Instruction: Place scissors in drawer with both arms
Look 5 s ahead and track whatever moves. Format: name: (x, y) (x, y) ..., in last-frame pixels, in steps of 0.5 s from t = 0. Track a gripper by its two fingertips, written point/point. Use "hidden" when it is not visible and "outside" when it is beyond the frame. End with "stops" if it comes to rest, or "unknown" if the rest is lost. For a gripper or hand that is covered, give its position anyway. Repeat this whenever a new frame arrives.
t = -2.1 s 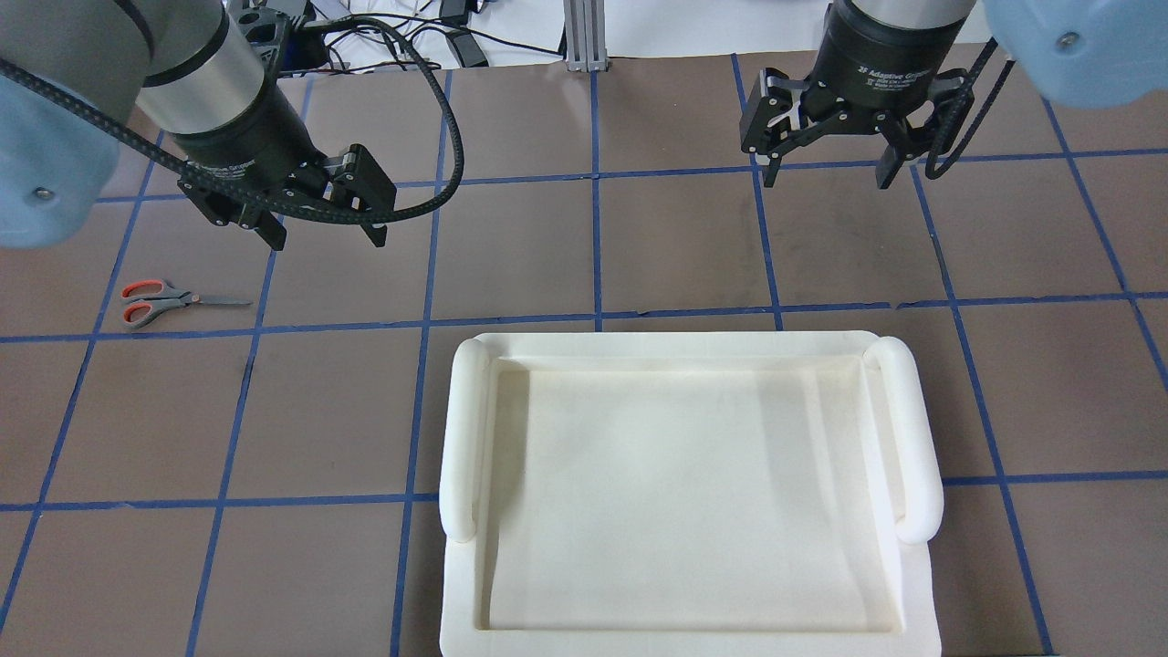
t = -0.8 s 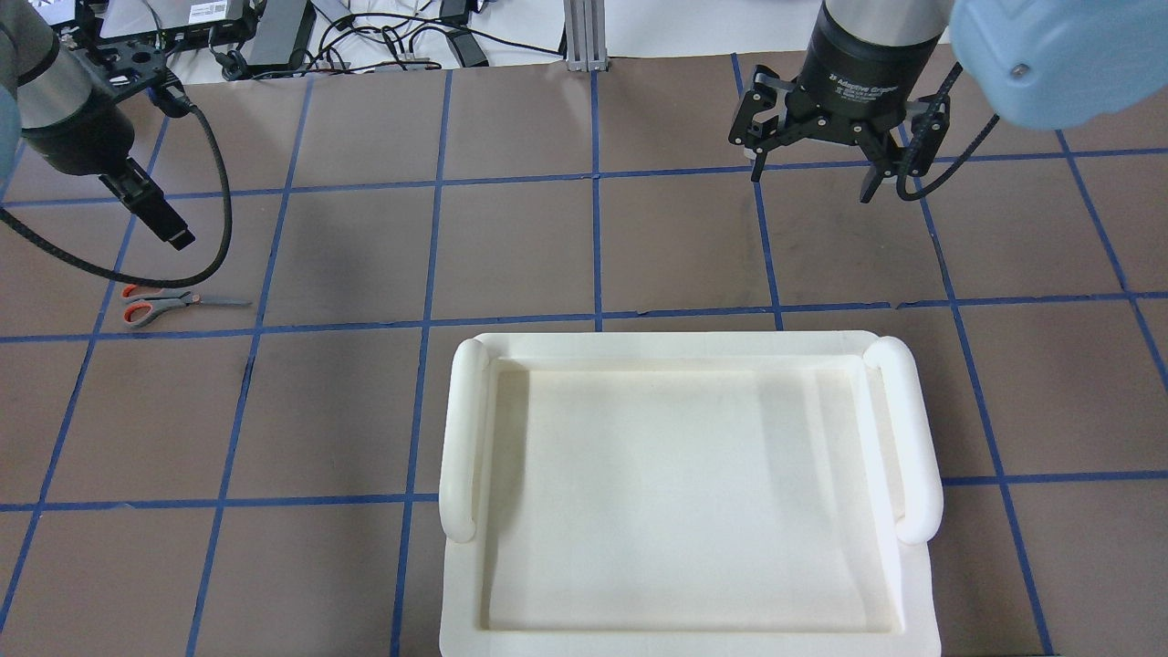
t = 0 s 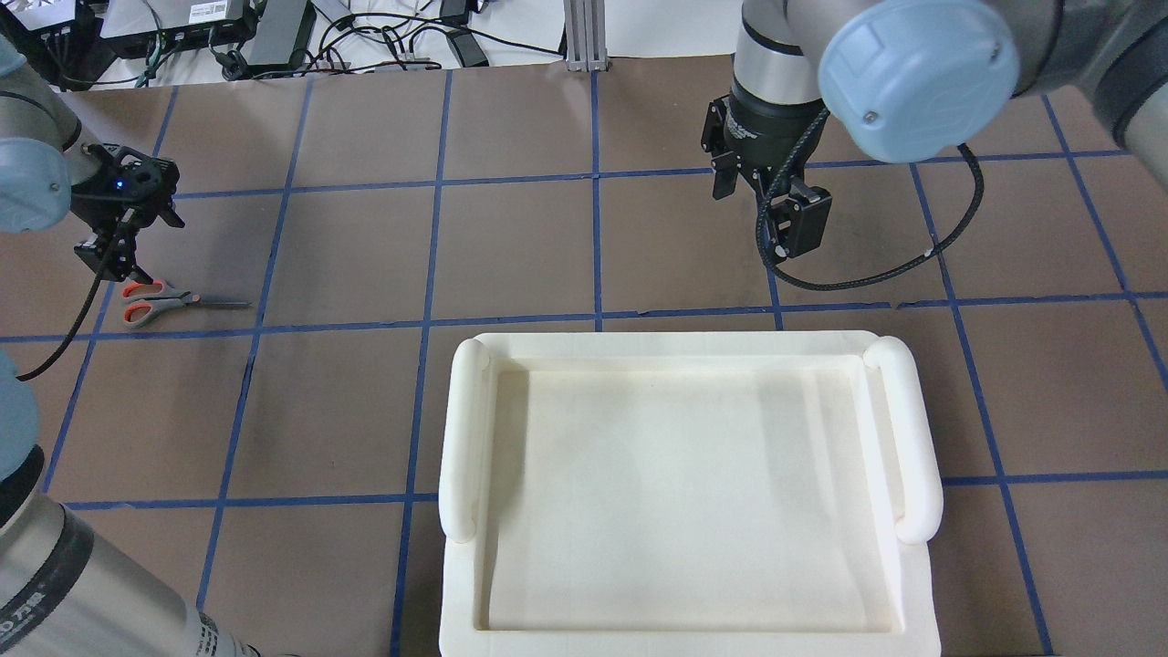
robot's left gripper: (179, 229)/(151, 281) (171, 239)/(139, 288) (170, 248)/(144, 299) (168, 260)/(152, 312) (174, 261)/(158, 314) (184, 267)/(163, 318) (189, 270)/(168, 319) (192, 274)/(170, 322) (195, 278)/(174, 324) stops
robot's right gripper: (729, 197)/(777, 259) (678, 236)/(708, 296) (642, 270)/(661, 328) (634, 282)/(647, 339) (638, 293)/(648, 349) (641, 302)/(650, 356) (644, 310)/(652, 363) (646, 317)/(654, 369) (645, 321)/(653, 372) (645, 324)/(653, 374) (648, 334)/(656, 384)

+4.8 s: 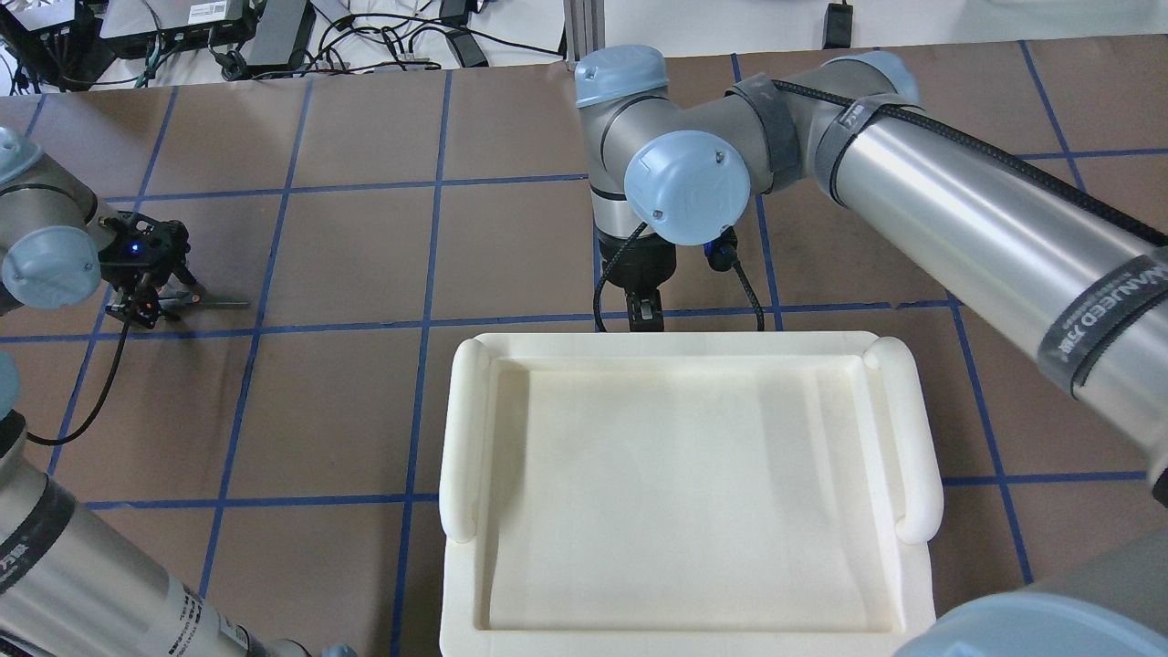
orange-handled scissors: (177, 301) (177, 299) (177, 295) (178, 287) (178, 279) (183, 264) (190, 250) (252, 215) (275, 218) (292, 227) (303, 229)
wooden drawer with white handle: hidden hidden hidden hidden hidden (656, 394) (655, 385) (655, 368) (656, 355) (657, 343) (657, 334)
robot's left gripper: (195, 286)/(180, 320) (193, 288)/(181, 314) (188, 289)/(181, 307) (185, 286)/(178, 304) (184, 283)/(177, 301) (195, 257)/(187, 276) (209, 220)/(200, 240) (262, 200)/(252, 222) (298, 203)/(287, 226) (303, 218)/(296, 241) (311, 221)/(306, 244)
robot's right gripper: (647, 330)/(655, 380) (649, 339)/(657, 389) (641, 315)/(650, 367) (638, 299)/(653, 351) (637, 280)/(655, 331) (633, 259)/(652, 309) (635, 242)/(654, 293) (632, 231)/(651, 280) (636, 217)/(656, 266) (634, 210)/(655, 259) (632, 197)/(653, 247)

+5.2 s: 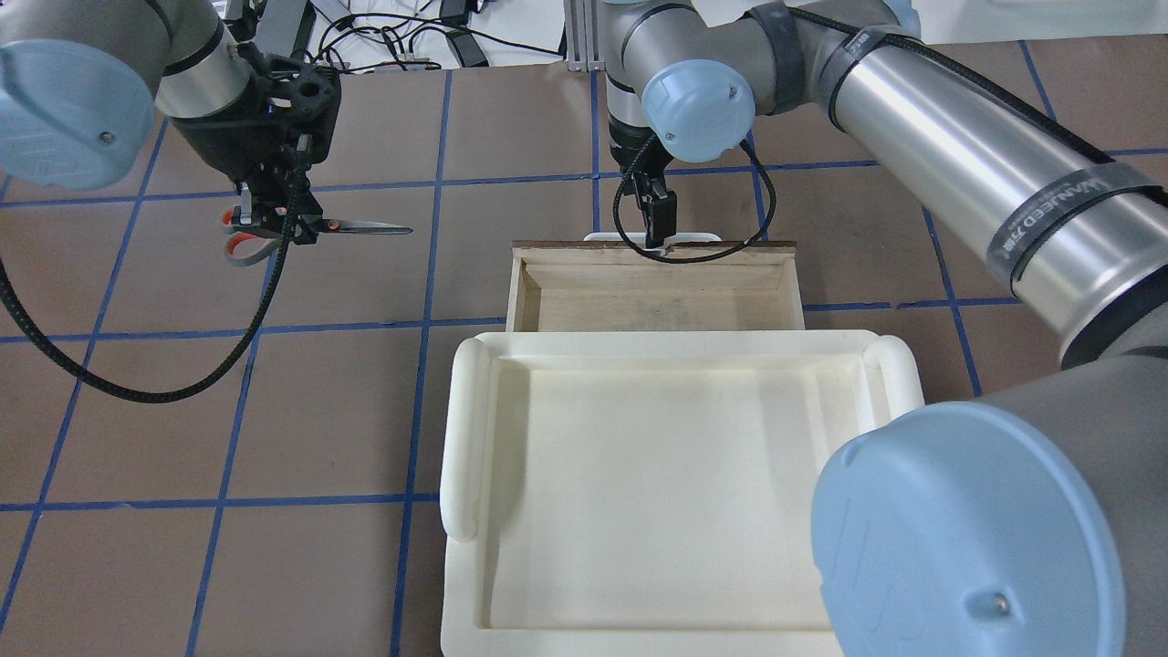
orange-handled scissors: (307, 228) (311, 226) (315, 225) (316, 224) (340, 221) (432, 240) (532, 262) (597, 283) (611, 300) (617, 314) (612, 327)
robot's left gripper: (318, 218)/(313, 241) (325, 215)/(319, 239) (324, 214)/(319, 237) (326, 215)/(321, 238) (385, 214)/(383, 238) (503, 243)/(501, 267) (566, 248)/(565, 271) (605, 274)/(605, 296) (624, 291)/(624, 313) (623, 307)/(622, 329) (618, 320)/(618, 342)
robot's right gripper: (636, 193)/(657, 242) (638, 190)/(659, 239) (640, 168)/(663, 221) (663, 122)/(704, 178) (687, 114)/(759, 153) (741, 90)/(833, 103) (774, 80)/(872, 82) (788, 102)/(888, 97) (791, 115)/(893, 108) (790, 142)/(891, 130) (778, 147)/(879, 137)

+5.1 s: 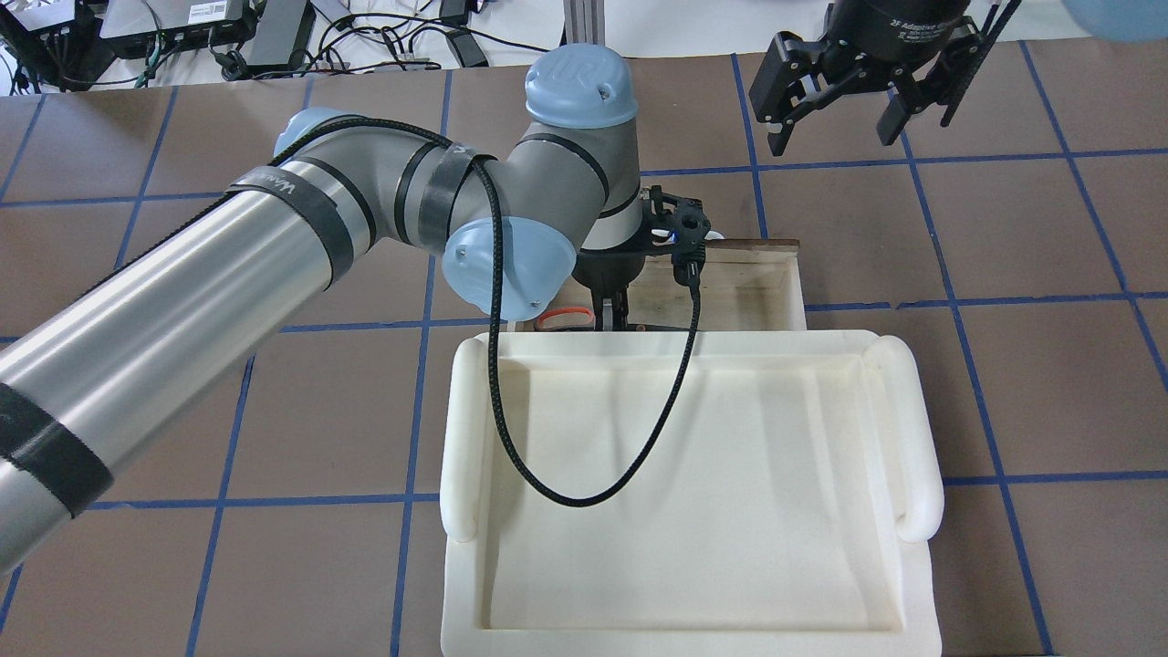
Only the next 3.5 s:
robot's left gripper: (618, 322)/(618, 344) (617, 324)/(617, 349) (616, 290)/(618, 347) (561, 207)/(572, 266) (444, 149)/(491, 201) (317, 166)/(395, 191) (259, 177)/(349, 192) (252, 195)/(346, 207)
robot's right gripper: (777, 147)/(878, 137) (774, 144)/(874, 135) (774, 142)/(874, 133) (778, 145)/(878, 135) (778, 148)/(878, 138) (776, 147)/(875, 139) (776, 153)/(876, 145) (779, 191)/(878, 182)

